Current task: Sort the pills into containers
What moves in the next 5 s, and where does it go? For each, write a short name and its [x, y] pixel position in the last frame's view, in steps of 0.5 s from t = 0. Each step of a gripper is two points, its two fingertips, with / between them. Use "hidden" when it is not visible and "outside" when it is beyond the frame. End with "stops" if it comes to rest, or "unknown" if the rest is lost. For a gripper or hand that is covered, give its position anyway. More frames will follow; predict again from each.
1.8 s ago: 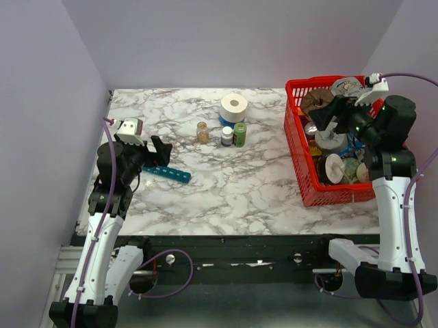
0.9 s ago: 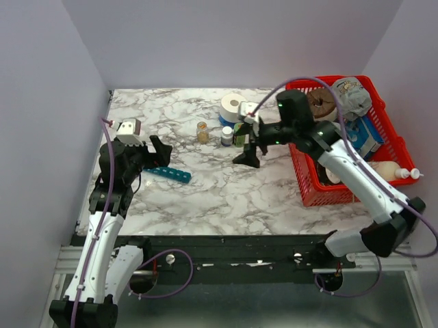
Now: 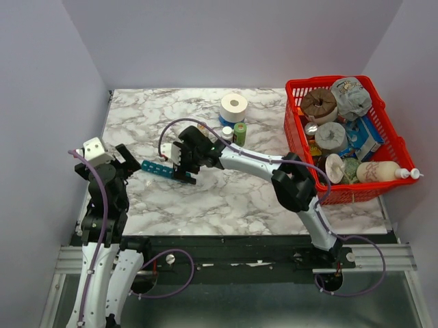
teal weekly pill organizer: [166, 172] [166, 172] [188, 188] [213, 192] [233, 186] [233, 186] [233, 186] [233, 186] [230, 180] [228, 179] [226, 181]
robot's left gripper: [102, 162]/[127, 150] [97, 163]/[123, 151] [108, 161]/[134, 152] [144, 158]/[167, 160] [175, 163]/[193, 172] [171, 162]/[191, 172] [167, 161]/[188, 170] [170, 164]/[190, 171] [189, 179]/[202, 177] [200, 179]/[207, 174] [205, 180]/[207, 178]
robot's right gripper: [181, 182]/[182, 161] [181, 185]/[183, 168] [192, 186]/[193, 176] [244, 199]/[243, 189] [254, 198]/[252, 179] [237, 192]/[235, 175] [233, 197]/[231, 181] [232, 190]/[231, 181] [228, 185]/[228, 175] [227, 186]/[225, 175] [225, 188]/[223, 177]

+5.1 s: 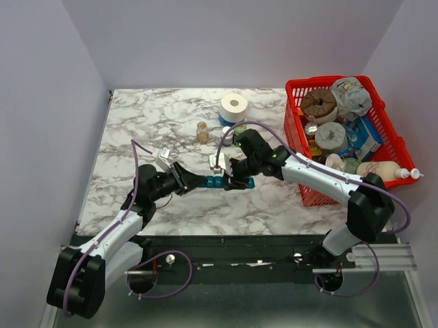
teal weekly pill organizer: [226, 182] [226, 184] [218, 187] [217, 186] [216, 183] [216, 182] [214, 184] [216, 188] [217, 189] [216, 190] [217, 185]
robot's left gripper: [205, 180]/[207, 178] [201, 182]/[203, 181] [198, 183]/[200, 182] [197, 183]/[198, 181] [196, 182]/[198, 180] [195, 182]/[197, 180] [195, 183]/[196, 181] [196, 186]/[198, 184] [197, 187]/[198, 185] [196, 187]/[197, 185] [197, 183]/[198, 181]
robot's right gripper: [225, 188]/[223, 178] [226, 190]/[223, 178] [225, 177]/[225, 163] [220, 198]/[217, 179] [217, 188]/[217, 169] [218, 185]/[218, 168] [217, 182]/[219, 165] [216, 174]/[218, 160] [215, 175]/[218, 158] [228, 196]/[225, 176] [227, 198]/[224, 179]

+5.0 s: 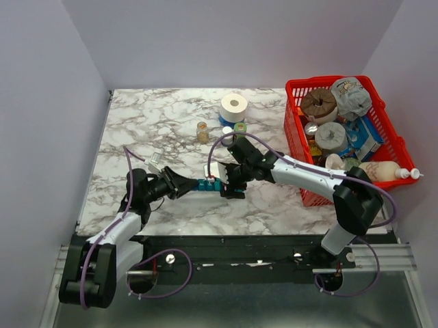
robot's left gripper: [197, 183]/[198, 181] [196, 182]/[197, 180] [195, 182]/[196, 179] [172, 178]/[183, 169] [164, 182]/[176, 173] [185, 180]/[189, 178] [200, 176]/[200, 176] stops
robot's right gripper: [227, 198]/[224, 179] [223, 192]/[221, 178] [222, 189]/[222, 178] [228, 189]/[227, 179] [227, 190]/[227, 173] [234, 176]/[236, 157] [237, 177]/[238, 175] [240, 177]/[240, 175] [238, 178]/[238, 176] [235, 171]/[235, 169] [226, 180]/[227, 178]

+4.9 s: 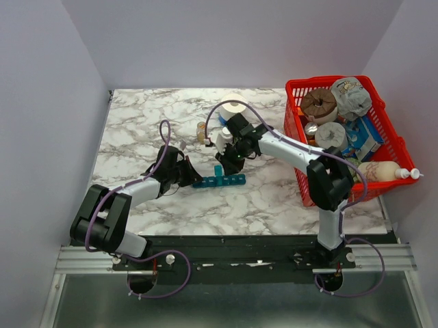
green pill bottle: hidden hidden [240, 135] [240, 135] [240, 135] [240, 135] [240, 135] [240, 135] [240, 136] [240, 137] [248, 143]
robot's left gripper: [203, 178]/[203, 178] [203, 178]/[203, 178] [202, 178]/[202, 178] [202, 178]/[202, 178] [202, 176]/[204, 175] [171, 146]/[190, 146] [160, 156]/[182, 160] [160, 156]/[181, 160] [160, 157]/[182, 160] [165, 157]/[185, 161] [197, 164]/[211, 183]
robot's right gripper: [226, 175]/[227, 173] [226, 181]/[227, 179] [236, 175]/[237, 173] [241, 180]/[242, 178] [243, 166]/[244, 162] [234, 129]/[247, 111] [233, 128]/[248, 114] [231, 132]/[245, 119] [233, 133]/[244, 124] [237, 134]/[245, 127] [248, 142]/[254, 132]

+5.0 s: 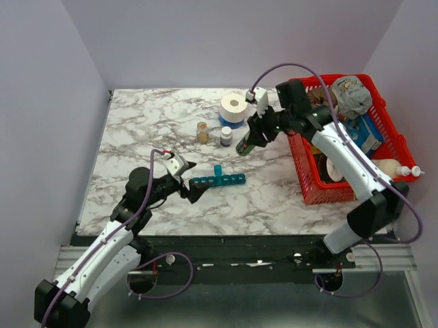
green pill bottle: [248, 143] [243, 158] [239, 170] [234, 179] [224, 173] [220, 168] [222, 176] [220, 177] [219, 174] [220, 174] [221, 177]
green bottle cap: hidden [248, 158] [245, 164] [240, 173] [231, 166] [225, 160] [227, 170] [225, 171] [224, 167] [226, 167] [227, 170]
robot's left gripper: [197, 164]/[211, 183] [229, 163]/[238, 189] [232, 163]/[240, 176] [233, 178]/[237, 193] [222, 172]/[229, 185] [218, 165]/[227, 177] [221, 174]/[227, 188] [220, 177]/[226, 191] [218, 171]/[225, 183] [218, 168]/[226, 181] [223, 179]/[227, 194]
robot's right gripper: [248, 142]/[254, 132] [240, 168]/[242, 157] [238, 167]/[239, 156] [240, 183]/[235, 168] [232, 174]/[234, 152] [223, 164]/[229, 156] [229, 177]/[225, 164] [228, 177]/[224, 153] [220, 167]/[228, 152] [219, 167]/[222, 159] [227, 188]/[217, 167]

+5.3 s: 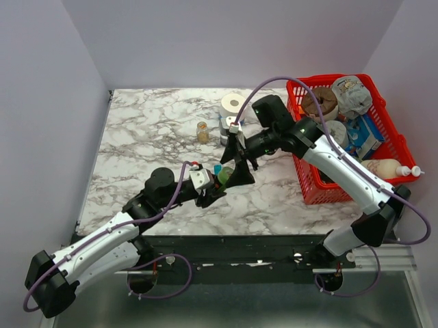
green pill bottle: [222, 180] [220, 174] [223, 176] [226, 183] [223, 180] [220, 174] [223, 178] [222, 192] [214, 192] [200, 171] [194, 157]
green bottle cap: [227, 174] [226, 167] [229, 169] [232, 177] [228, 174] [225, 167] [229, 171] [234, 169] [246, 146] hidden hidden
robot's left gripper: [222, 179]/[227, 193] [221, 174]/[228, 187] [224, 178]/[229, 191] [228, 183]/[231, 198] [221, 179]/[226, 192] [219, 174]/[226, 187] [223, 178]/[228, 192] [223, 188]/[226, 203] [214, 189]/[218, 203] [205, 165]/[212, 179] [189, 150]/[199, 163]
robot's right gripper: [225, 186]/[221, 163] [223, 179]/[227, 163] [230, 185]/[226, 171] [236, 192]/[223, 175] [228, 181]/[227, 156] [220, 175]/[224, 164] [230, 182]/[224, 168] [235, 178]/[226, 163] [243, 154]/[246, 141] [249, 175]/[254, 167] [248, 175]/[254, 166]

